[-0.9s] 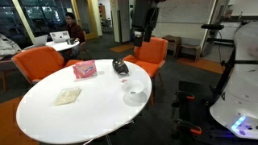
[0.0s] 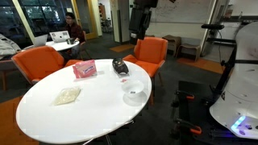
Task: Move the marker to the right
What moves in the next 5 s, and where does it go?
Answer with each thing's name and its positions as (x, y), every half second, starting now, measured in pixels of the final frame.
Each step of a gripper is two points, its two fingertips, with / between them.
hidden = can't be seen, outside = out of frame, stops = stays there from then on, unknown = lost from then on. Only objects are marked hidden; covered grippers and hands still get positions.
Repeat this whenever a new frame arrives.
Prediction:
red and white marker: (128, 81) (128, 81) (128, 81) (128, 81) (128, 81) (128, 81) (128, 80) (129, 80) (135, 73) (139, 74) (141, 75)
gripper: (140, 40)/(133, 44) (134, 48)/(130, 54) (130, 57)/(126, 63) (132, 63)/(129, 68) (130, 71)/(127, 77) (128, 77)/(126, 82) (128, 80)/(127, 82) (127, 79)/(127, 81) (133, 74)/(133, 75) (138, 75)/(139, 76) (139, 76)/(141, 76)

